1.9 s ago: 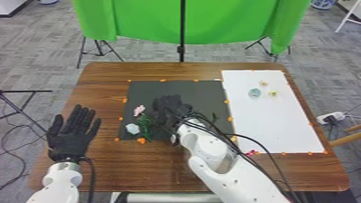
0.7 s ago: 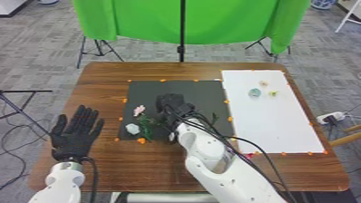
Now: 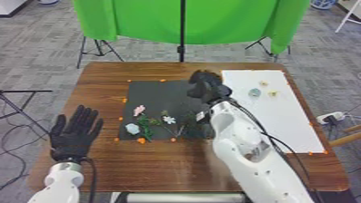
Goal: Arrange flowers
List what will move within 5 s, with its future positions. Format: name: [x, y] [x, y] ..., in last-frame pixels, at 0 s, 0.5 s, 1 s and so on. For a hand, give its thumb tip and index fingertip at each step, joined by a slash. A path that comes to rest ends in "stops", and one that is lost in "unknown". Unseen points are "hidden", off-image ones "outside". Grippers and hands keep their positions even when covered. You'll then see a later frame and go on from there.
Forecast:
round pale blue flower: [255, 93] hidden hidden [239, 98] [184, 99] [176, 116] [179, 117] stops
left hand: [101, 120]/[96, 111] [96, 124]/[90, 115] [99, 125]/[93, 116] [99, 125]/[94, 117] [103, 124]/[98, 115] [106, 121]/[102, 113] [105, 122]/[101, 113] [105, 123]/[99, 114] [103, 125]/[98, 116] stops
right hand: [188, 94]/[191, 81] [252, 93]/[256, 83] [246, 100]/[248, 92] [237, 101]/[239, 94] [186, 102]/[184, 94] [177, 119]/[176, 111] [182, 113]/[182, 102] [196, 107]/[197, 94] [243, 101]/[245, 88] [271, 98]/[271, 90] [266, 100]/[264, 96]

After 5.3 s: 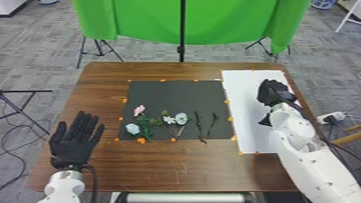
peach flower: hidden [263, 83] [263, 83] [263, 83] hidden [263, 83] [263, 85] [256, 90] [239, 102] [224, 120] [223, 128]
left hand: [103, 125]/[96, 116] [102, 125]/[97, 116] [104, 124]/[99, 115] [104, 123]/[100, 115] [105, 122]/[100, 114] [107, 115]/[102, 107] [109, 113]/[104, 105] [106, 113]/[101, 105] [104, 113]/[99, 105] [105, 115]/[101, 106] [105, 116]/[100, 108]
right hand: [261, 101]/[259, 96] [216, 98]/[213, 92] [208, 113]/[205, 106] [207, 111]/[204, 100] [227, 86]/[227, 69] [267, 83]/[265, 70] [263, 90]/[261, 85] [258, 92]/[256, 87] [241, 105]/[239, 98] [225, 120]/[222, 113] [235, 108]/[233, 99]

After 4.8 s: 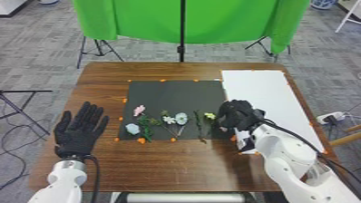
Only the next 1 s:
left hand: [107, 117]/[102, 108] [103, 116]/[98, 108] [96, 111]/[92, 103]
right hand: [222, 125]/[217, 117] [255, 84]/[257, 70] [261, 85]/[267, 74]

